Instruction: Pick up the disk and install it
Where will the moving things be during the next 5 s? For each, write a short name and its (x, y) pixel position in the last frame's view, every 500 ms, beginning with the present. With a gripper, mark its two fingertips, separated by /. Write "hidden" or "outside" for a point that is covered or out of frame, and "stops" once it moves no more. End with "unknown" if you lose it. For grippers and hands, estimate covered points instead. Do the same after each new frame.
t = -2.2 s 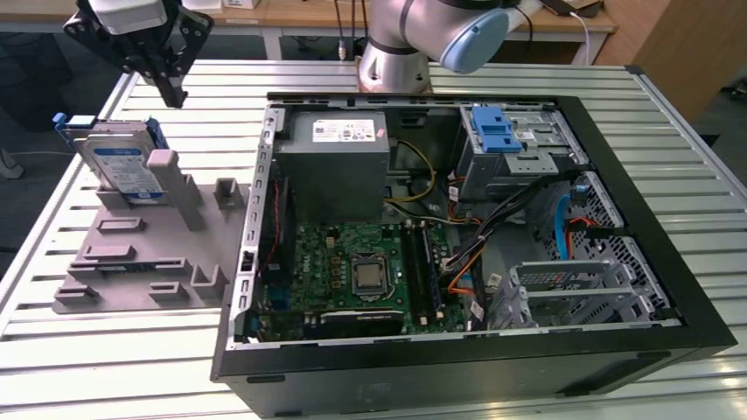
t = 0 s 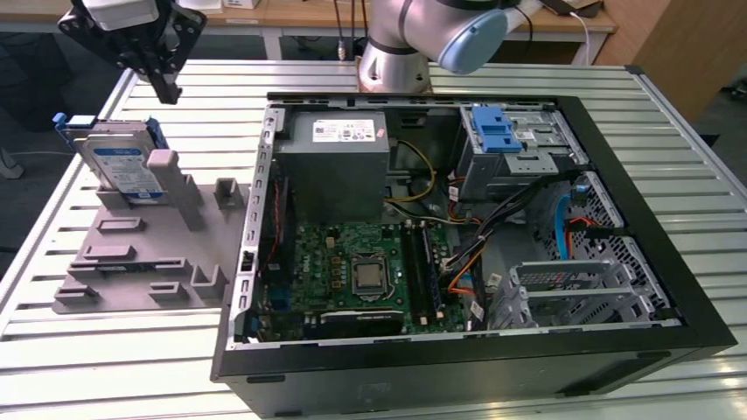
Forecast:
gripper: (176, 100)/(176, 100) (172, 98)/(172, 98) (169, 96)/(168, 96) (164, 94)/(164, 94) (162, 93)/(161, 93) (161, 93)/(160, 93) (156, 93)/(156, 93) (152, 92)/(152, 92) (147, 90)/(147, 90) (141, 89)/(140, 89) (138, 89)/(137, 89)

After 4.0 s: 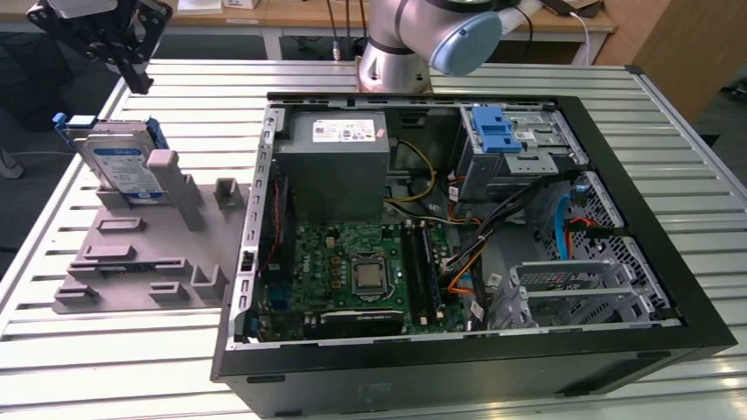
gripper: (147, 90)/(147, 90) (141, 89)/(140, 89) (138, 89)/(137, 89) (137, 90)/(137, 90) (136, 92)/(136, 92) (130, 93)/(129, 93) (122, 93)/(122, 93) (115, 94)/(114, 94) (109, 94)/(109, 94) stops

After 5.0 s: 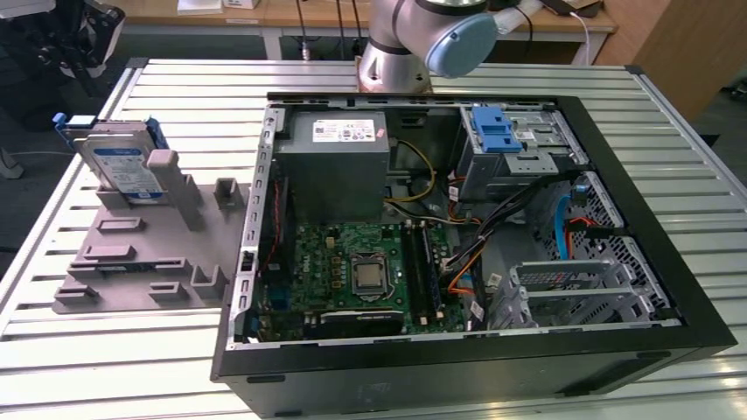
gripper: (105, 94)/(104, 94) (101, 94)/(100, 94) (93, 93)/(93, 93) (87, 91)/(86, 91) (79, 90)/(79, 90) (72, 90)/(72, 90) (67, 90)/(66, 90) stops

